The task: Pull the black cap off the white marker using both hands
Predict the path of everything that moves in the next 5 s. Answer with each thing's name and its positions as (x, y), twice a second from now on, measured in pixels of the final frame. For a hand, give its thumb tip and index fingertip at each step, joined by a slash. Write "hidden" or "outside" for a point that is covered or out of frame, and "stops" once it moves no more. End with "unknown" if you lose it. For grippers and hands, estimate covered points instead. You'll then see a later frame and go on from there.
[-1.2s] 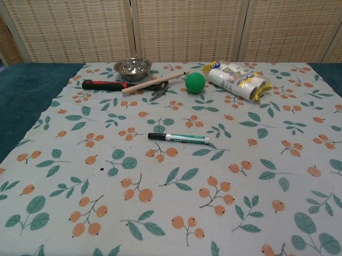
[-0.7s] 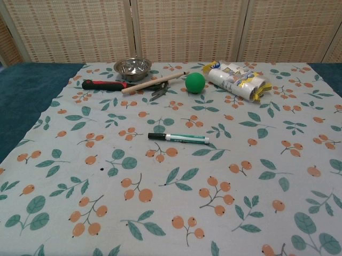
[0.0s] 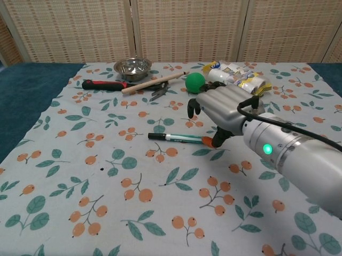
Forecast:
white marker with green label: (183, 139) (183, 139) (183, 140) (180, 140) (171, 132) (160, 126) (150, 127) (144, 126) (144, 127) (143, 129) (142, 130)
black marker cap: (157, 137) (157, 137) (157, 139) (154, 139) (142, 131) (130, 127) (120, 127) (114, 124) (114, 125) (113, 127) (112, 130)
left robot hand: outside outside outside outside outside (28, 114)/(49, 87) (79, 126)/(87, 113) (97, 127)/(104, 114) (103, 130)/(109, 119) (106, 131)/(111, 122) (109, 132)/(113, 124)
right robot hand: (204, 140)/(191, 117) (189, 145)/(180, 129) (191, 145)/(186, 135) (188, 146)/(184, 137) (180, 137)/(176, 128) (170, 132)/(165, 122) (159, 133)/(156, 123) (153, 132)/(150, 122) (153, 133)/(150, 123) (152, 134)/(149, 125) (150, 136)/(147, 127)

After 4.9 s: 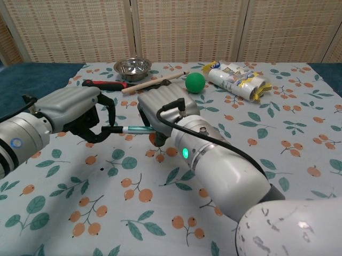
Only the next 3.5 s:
white marker with green label: (142, 130) (140, 131) (140, 131) (142, 127) (170, 130) (177, 139) stops
black marker cap: (112, 130) (109, 130) (110, 130) (110, 123) (98, 125) (107, 144) (114, 146) (114, 146)
left robot hand: (108, 131)/(112, 124) (110, 133)/(117, 122) (111, 133)/(114, 125) (110, 127)/(113, 119) (98, 130)/(102, 122) (101, 146)/(110, 126) (98, 146)/(114, 106) outside
right robot hand: (151, 136)/(148, 126) (148, 137)/(145, 127) (149, 137)/(146, 127) (150, 134)/(148, 124) (177, 136)/(174, 126) (190, 147)/(178, 124) (196, 151)/(173, 106) outside

